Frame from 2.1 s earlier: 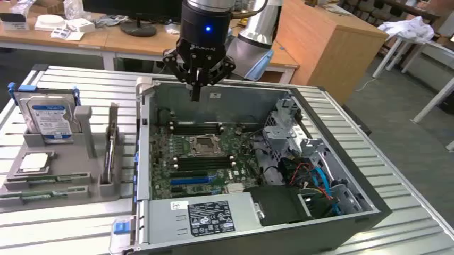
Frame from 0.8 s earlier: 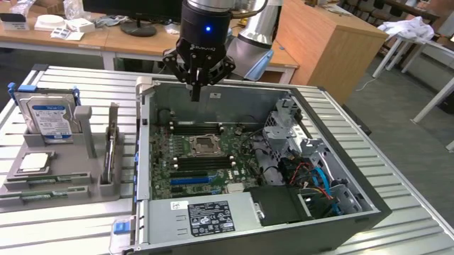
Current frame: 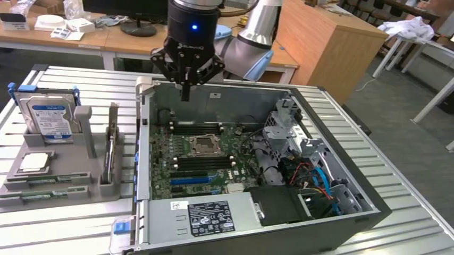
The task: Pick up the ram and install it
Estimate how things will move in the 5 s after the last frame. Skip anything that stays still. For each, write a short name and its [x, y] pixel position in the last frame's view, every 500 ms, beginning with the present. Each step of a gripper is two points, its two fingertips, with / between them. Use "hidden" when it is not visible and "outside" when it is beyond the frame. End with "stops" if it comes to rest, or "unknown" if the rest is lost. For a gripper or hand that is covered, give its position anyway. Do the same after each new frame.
gripper: [184, 98]/[184, 98] [175, 98]/[174, 98] [163, 98]/[163, 98] [151, 98]/[151, 98] [139, 98]/[139, 98] [127, 98]/[127, 98] [116, 98]/[115, 98] [104, 98]/[104, 98] [93, 98]/[92, 98] [81, 99]/[81, 99] [69, 99]/[69, 99]

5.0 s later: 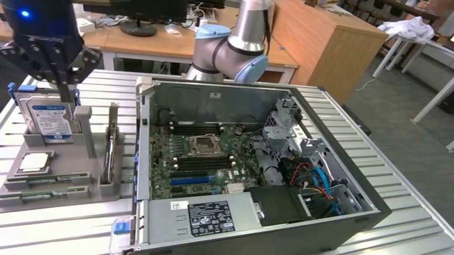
gripper: [69, 99]/[69, 99] [57, 99]/[57, 99] [49, 99]/[48, 99] [45, 100]/[45, 100] [43, 100]/[43, 100] [42, 100]/[41, 100] [41, 100]/[41, 100] [40, 103]/[39, 103] [38, 105]/[38, 105] stops

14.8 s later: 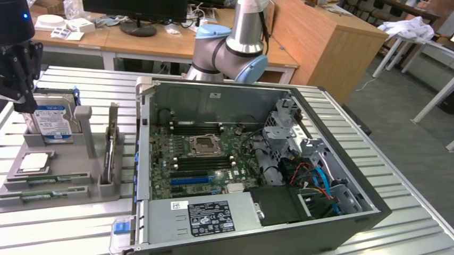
gripper: [29, 109]/[28, 110] [28, 110]/[28, 110] [28, 110]/[28, 110] [28, 110]/[28, 110] [30, 108]/[27, 112] [31, 107]/[26, 113] [31, 107]/[26, 113] [31, 107]/[25, 114] [33, 109]/[26, 118] [34, 113]/[28, 122] [36, 118]/[30, 126]

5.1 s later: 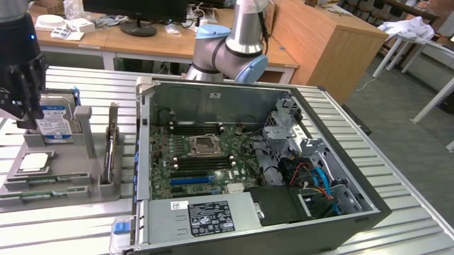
gripper: [36, 118]/[30, 127] [37, 122]/[32, 131] [39, 126]/[33, 135] [40, 130]/[35, 139] [41, 134]/[36, 143] [43, 137]/[38, 146] [44, 141]/[39, 150] [45, 144]/[40, 153] [46, 148]/[42, 156] stops

